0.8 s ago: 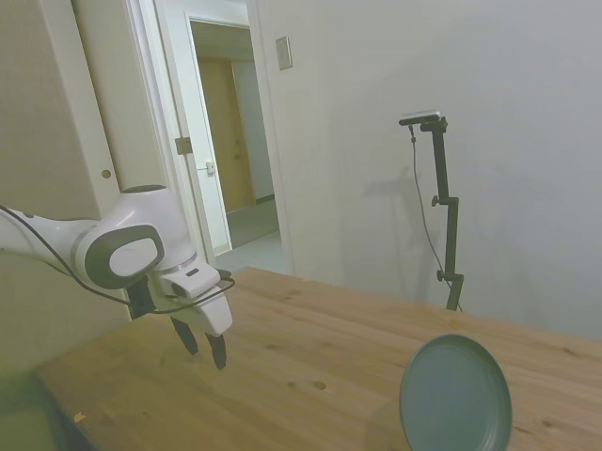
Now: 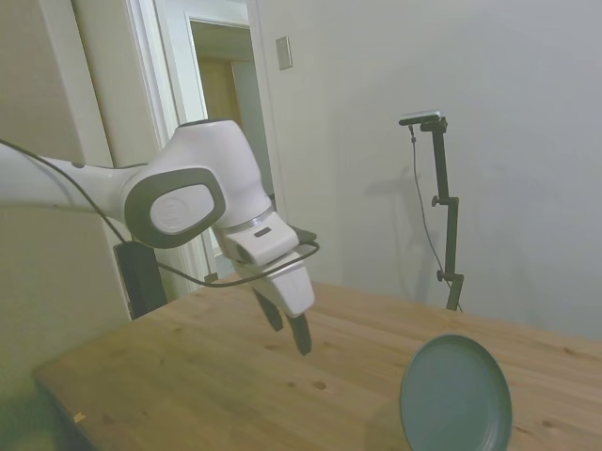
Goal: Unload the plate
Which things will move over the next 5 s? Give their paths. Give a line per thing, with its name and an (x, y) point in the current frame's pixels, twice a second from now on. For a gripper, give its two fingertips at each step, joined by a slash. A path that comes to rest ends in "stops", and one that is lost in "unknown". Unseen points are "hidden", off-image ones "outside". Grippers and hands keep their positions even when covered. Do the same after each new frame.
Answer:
green plate: (456, 404) (456, 404) (456, 404) (456, 404) (456, 404) (456, 404) (454, 403) (451, 397) (455, 370) (459, 344) (439, 348)
gripper: (301, 351)/(277, 329) (354, 341)/(325, 316) (431, 363)/(391, 325) (461, 365)/(419, 328) (442, 357)/(401, 324) (435, 361)/(396, 329) (426, 363)/(402, 342) (416, 354)/(412, 350) (413, 342)/(413, 342) (412, 292)/(412, 292) (388, 238)/(388, 238)

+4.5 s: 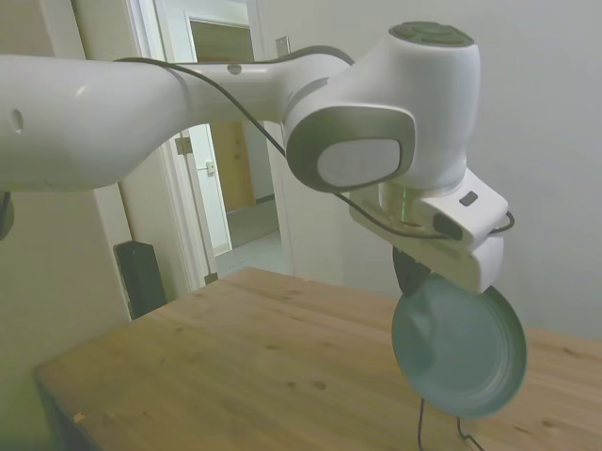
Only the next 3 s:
green plate: (459, 344) (439, 348) (419, 351) (399, 355) (401, 372) (401, 376) (401, 377)
gripper: (412, 292)/(412, 292) (388, 238)/(388, 238) (371, 269)/(371, 269) (370, 320)/(370, 320) (372, 345)/(372, 345) (374, 346)/(374, 346) (376, 339)/(372, 335)

